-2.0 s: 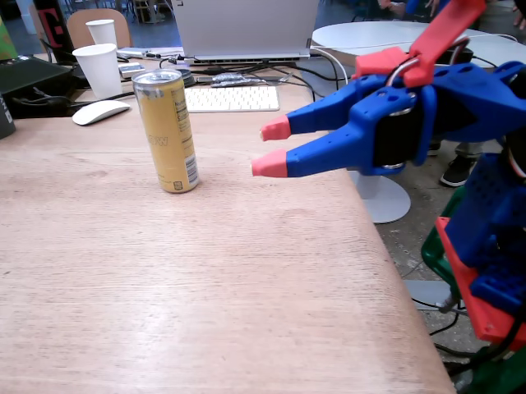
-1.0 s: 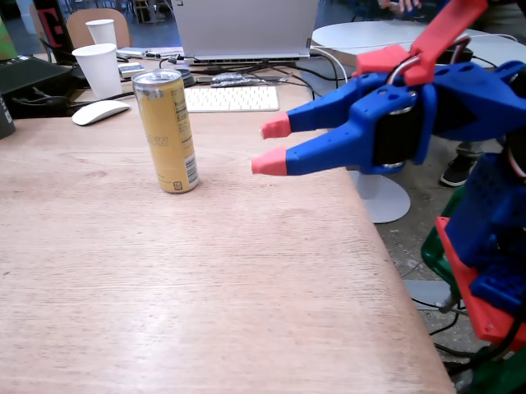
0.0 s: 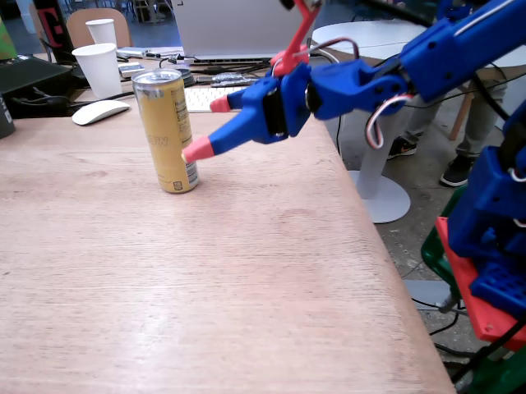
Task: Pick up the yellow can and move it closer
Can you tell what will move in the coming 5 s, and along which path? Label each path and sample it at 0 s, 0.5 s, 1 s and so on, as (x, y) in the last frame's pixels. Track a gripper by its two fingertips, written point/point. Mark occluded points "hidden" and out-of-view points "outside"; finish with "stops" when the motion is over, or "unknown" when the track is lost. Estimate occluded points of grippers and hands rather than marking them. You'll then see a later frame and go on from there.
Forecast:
yellow can: (168, 132) (168, 132) (168, 132) (160, 132) (149, 132) (153, 133) (163, 136) (166, 137) (168, 137) (185, 120) (213, 127)
gripper: (199, 118)/(231, 108) (217, 123)/(249, 116) (171, 109)/(206, 103) (130, 114)/(167, 107) (123, 115)/(143, 111) (140, 107)/(161, 104) (146, 105)/(166, 102) (141, 123)/(160, 118) (142, 123)/(159, 119) (162, 83)/(180, 81) (144, 108)/(160, 101)

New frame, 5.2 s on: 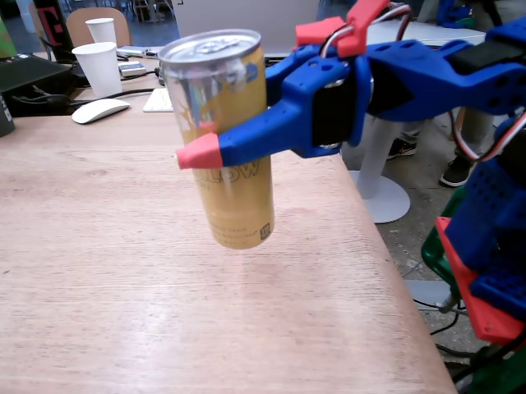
yellow can: (224, 140) (272, 148) (298, 184) (303, 199) stops
gripper: (180, 123)/(191, 114) (238, 80)/(241, 75) (264, 188)/(268, 174) stops

